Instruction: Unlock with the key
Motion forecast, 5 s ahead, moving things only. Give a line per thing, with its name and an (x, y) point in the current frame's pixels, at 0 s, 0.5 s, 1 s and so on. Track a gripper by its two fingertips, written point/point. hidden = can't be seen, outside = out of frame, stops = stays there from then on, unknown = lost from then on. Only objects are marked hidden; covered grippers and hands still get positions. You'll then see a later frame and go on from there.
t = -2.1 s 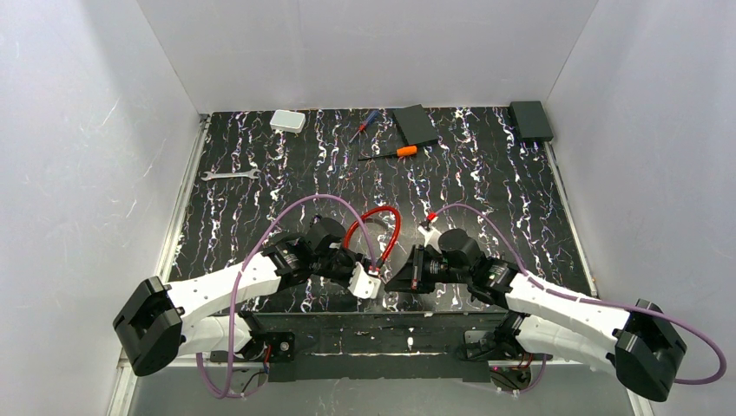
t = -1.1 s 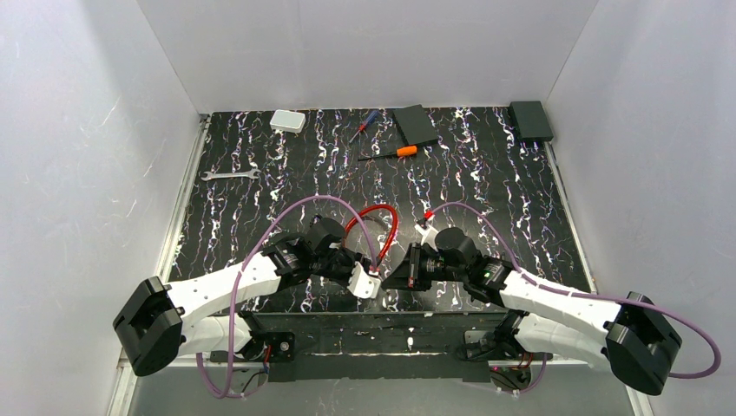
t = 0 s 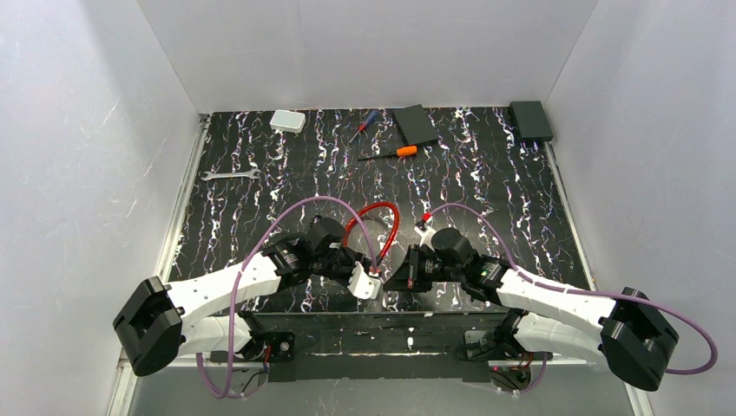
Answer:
robot's right gripper: (385, 285)/(385, 285) (384, 283)/(384, 283) (383, 281)/(383, 281) (381, 281)/(381, 281) (381, 282)/(381, 282) (379, 282)/(379, 282) (378, 281)/(378, 281) (378, 275)/(378, 275) (376, 272)/(376, 272) stops

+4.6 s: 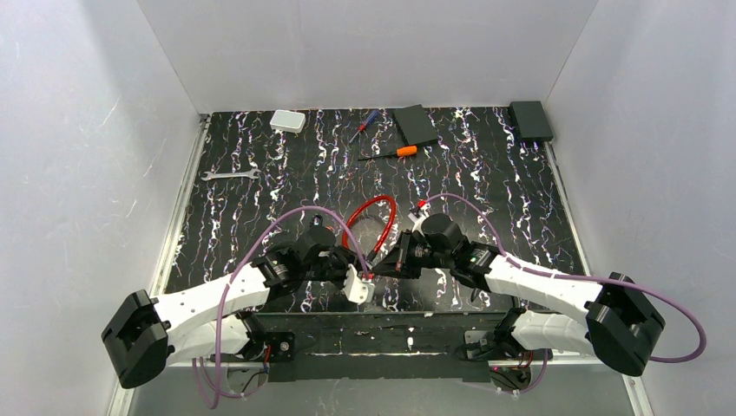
red cable lock: (368, 232) (366, 229) (363, 225) (359, 218) (354, 208) (350, 200) (354, 193) (375, 205) (404, 237) (415, 237) (412, 241)
robot's left gripper: (367, 260)/(366, 265) (366, 256)/(365, 261) (365, 250)/(364, 255) (364, 243)/(363, 248) (359, 232)/(360, 237) (353, 223)/(354, 228) (351, 215)/(353, 220) (356, 212)/(356, 212) (364, 212)/(364, 212) (366, 214)/(369, 220) (368, 209)/(374, 226)
robot's right gripper: (374, 269)/(374, 269) (373, 264)/(373, 264) (373, 257)/(373, 257) (374, 249)/(374, 249) (371, 239)/(371, 239) (363, 233)/(363, 233) (356, 228)/(356, 228) (360, 224)/(359, 228) (389, 235)/(389, 259) (410, 260)/(425, 279) (425, 240)/(458, 253)

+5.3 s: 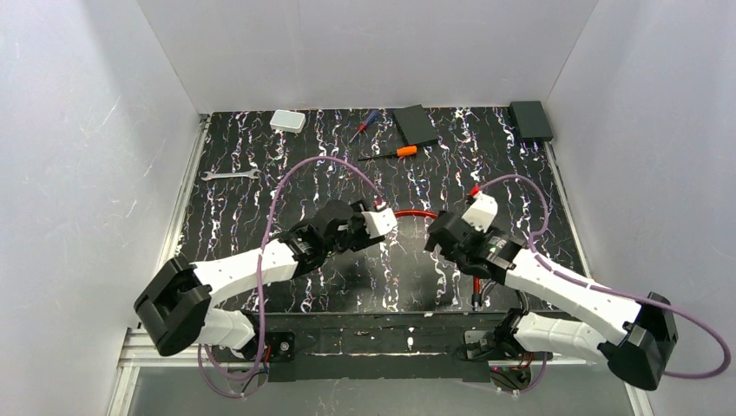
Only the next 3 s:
red cable lock: (411, 244) (411, 245) (405, 239) (387, 220) (386, 208) (395, 206) (394, 206)
robot's left gripper: (369, 212)/(375, 228) (361, 232)/(367, 247) (363, 240)/(366, 247) (359, 222)/(366, 237) (345, 196)/(358, 213) (319, 173)/(345, 193) (264, 158)/(303, 163)
robot's right gripper: (435, 238)/(468, 251) (458, 264)/(487, 277) (460, 262)/(466, 265) (432, 236)/(434, 236) (423, 207)/(447, 211) (423, 175)/(455, 178) (492, 176)/(522, 194)

